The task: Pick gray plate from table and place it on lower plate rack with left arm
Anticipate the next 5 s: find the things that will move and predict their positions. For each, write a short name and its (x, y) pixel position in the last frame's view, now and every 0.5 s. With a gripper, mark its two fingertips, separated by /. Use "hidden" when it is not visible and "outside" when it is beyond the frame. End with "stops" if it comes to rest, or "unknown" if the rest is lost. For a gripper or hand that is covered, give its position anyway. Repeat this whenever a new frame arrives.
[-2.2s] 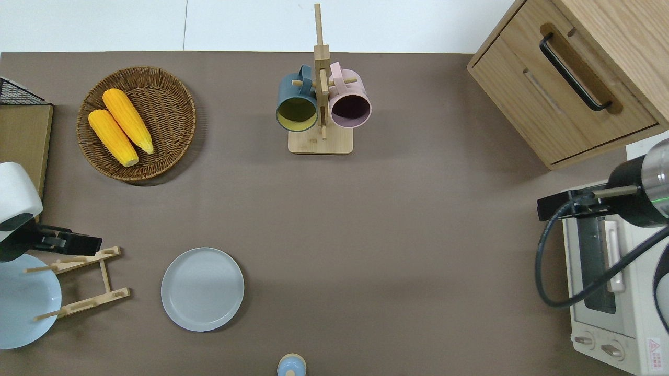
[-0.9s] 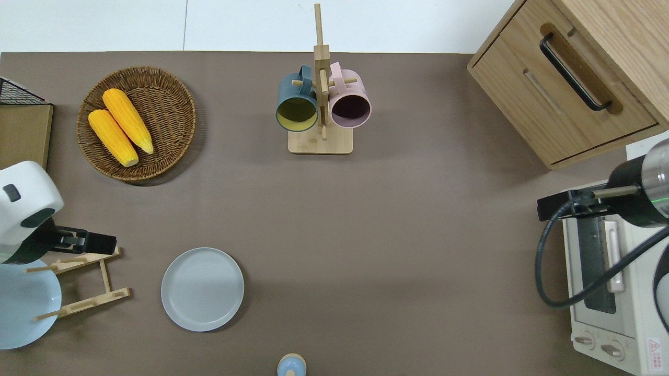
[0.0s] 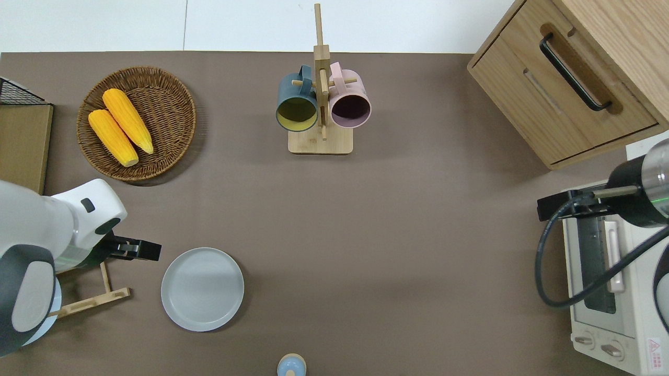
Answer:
gray plate: (203, 289) (203, 289) (203, 289) (203, 289) (203, 289) (203, 289) (206, 288) (202, 282) (199, 275) (180, 269) (158, 264)
left gripper: (158, 252)/(161, 251) (173, 264)/(175, 263) (184, 276)/(186, 275) (188, 282)/(190, 281) (188, 285)/(194, 284) (187, 287)/(197, 286) (186, 285)/(188, 285) (177, 279)/(179, 279) (168, 272)/(170, 272) (138, 265)/(140, 265) (106, 260)/(109, 259)

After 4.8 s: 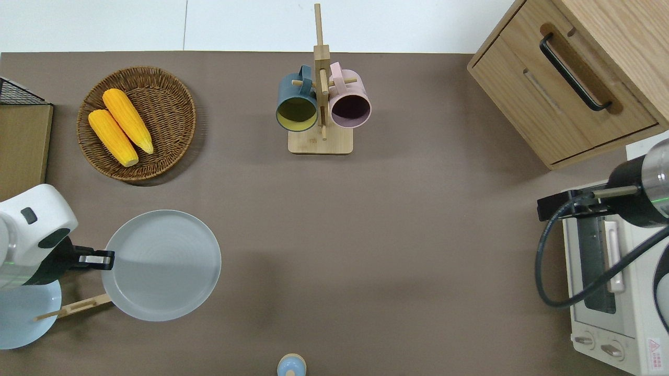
gray plate: (162, 265) (150, 263) (107, 271) (39, 303) (43, 302) (56, 295) (68, 290) (75, 288) (75, 286) stops
left gripper: (112, 260)/(114, 260) (97, 259)/(101, 258) (66, 264)/(69, 264) (15, 287)/(18, 286) (5, 284)/(8, 285) (19, 283)/(18, 286) (35, 283)/(32, 287) (48, 278)/(34, 289) (42, 272)/(28, 283) (36, 266)/(21, 277) (42, 257)/(27, 269)

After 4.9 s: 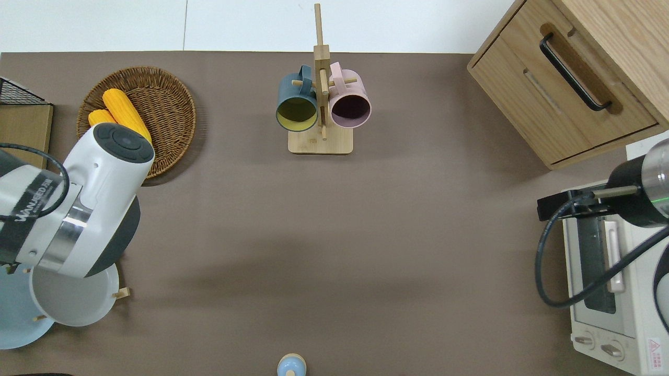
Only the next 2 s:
left gripper: (31, 261)/(16, 272) (111, 232)/(100, 251) (130, 227)/(124, 240) (132, 227)/(133, 231) (134, 228)/(138, 226)

